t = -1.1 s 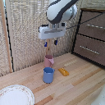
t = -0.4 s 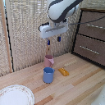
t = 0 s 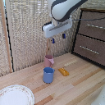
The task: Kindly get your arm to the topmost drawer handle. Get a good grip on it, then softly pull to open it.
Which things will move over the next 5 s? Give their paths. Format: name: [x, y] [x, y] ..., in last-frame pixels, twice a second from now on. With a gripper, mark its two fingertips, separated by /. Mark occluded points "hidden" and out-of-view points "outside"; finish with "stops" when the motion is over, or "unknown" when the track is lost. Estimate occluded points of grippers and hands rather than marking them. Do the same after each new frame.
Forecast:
gripper: [63, 38]/[54, 42] [68, 37]/[60, 42] [68, 34]/[61, 41] [66, 29]/[59, 36] [69, 28]/[63, 36] [73, 27]/[68, 35] [81, 24]/[77, 34] [92, 22]/[88, 32] [102, 21]/[98, 31] [100, 21]/[97, 31] [97, 25]/[96, 29]

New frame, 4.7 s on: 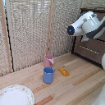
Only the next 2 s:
brown fabric drawer with handle: [95, 26] [94, 26] [94, 27] [93, 28] [89, 31]
gripper: [97, 23]/[94, 31] [98, 25]/[97, 27] [96, 26]/[96, 27] [90, 28]/[89, 29] [85, 30]/[85, 31]

